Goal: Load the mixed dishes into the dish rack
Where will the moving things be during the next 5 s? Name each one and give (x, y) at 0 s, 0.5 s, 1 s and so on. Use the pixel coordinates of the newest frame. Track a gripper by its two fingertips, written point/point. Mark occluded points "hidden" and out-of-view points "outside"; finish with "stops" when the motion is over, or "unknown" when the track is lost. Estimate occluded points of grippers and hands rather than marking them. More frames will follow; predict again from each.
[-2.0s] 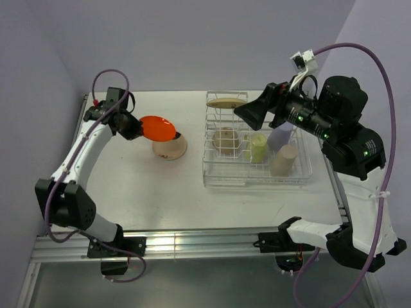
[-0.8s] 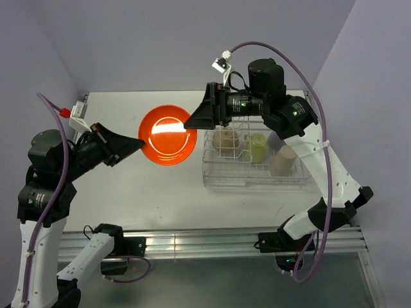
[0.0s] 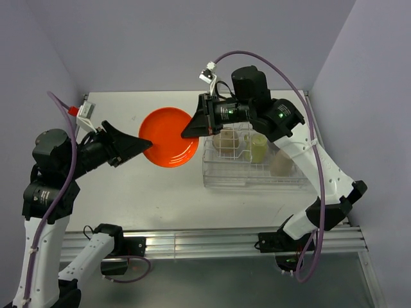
orange plate: (169, 137) (203, 132) (228, 129) (235, 116) (227, 118) (226, 121) (227, 123) (228, 126) stops
robot's left gripper: (145, 145)/(151, 141) (135, 140)/(146, 131) (140, 145)/(151, 133) (139, 148)/(151, 136) (140, 150)/(152, 138) (141, 152)/(153, 140) (143, 156)/(155, 143) (145, 160)/(157, 146) (143, 168)/(157, 153) (147, 168)/(159, 156) (153, 155)/(161, 148)
robot's right gripper: (182, 135)/(182, 134) (213, 125)/(214, 124) (241, 127)/(242, 125) (246, 110)/(247, 108) (239, 112)/(239, 110) (236, 116)/(237, 115) (233, 119)/(235, 112) (229, 124)/(237, 104) (229, 131)/(239, 105) (214, 146)/(225, 117) (249, 134)/(270, 111)

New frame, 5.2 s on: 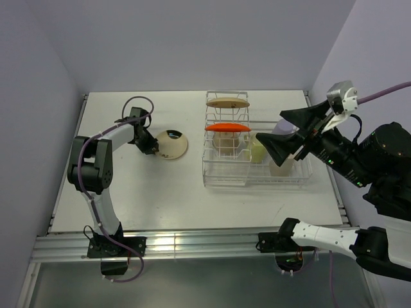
cream plate with dark patch: (171, 144) (158, 135) (140, 123) (149, 142) (161, 144) (186, 142) (214, 147) (227, 146) (227, 141) (229, 144) (227, 145)
robot's left gripper: (155, 153)/(157, 150) (145, 144)/(145, 144) (121, 135)/(121, 135) (129, 152)/(129, 152) (135, 157)/(135, 157) (133, 159)/(143, 145) (140, 162)/(151, 147) (142, 164)/(152, 149) stops
robot's right gripper: (254, 131)/(277, 110) (213, 122)/(237, 107) (177, 126)/(197, 114) (164, 139)/(178, 128) (168, 142)/(169, 142) (209, 138)/(210, 137) (237, 145)/(238, 144) (240, 140)/(241, 139) (240, 135)/(241, 133) (239, 139)/(240, 137) (234, 143)/(237, 134)

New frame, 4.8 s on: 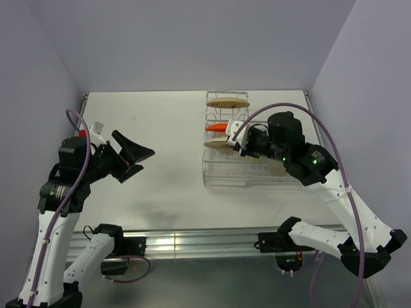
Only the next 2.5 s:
robot's left gripper: (142, 166)/(153, 151) (143, 167)/(153, 152) (144, 167)/(155, 152) (145, 166)/(155, 151) (146, 170)/(157, 155) (145, 174)/(156, 160)
robot's right gripper: (234, 141)/(236, 136) (235, 146)/(239, 132) (237, 156)/(244, 134) (239, 167)/(249, 139) (253, 161)/(276, 148) (252, 165)/(275, 159)

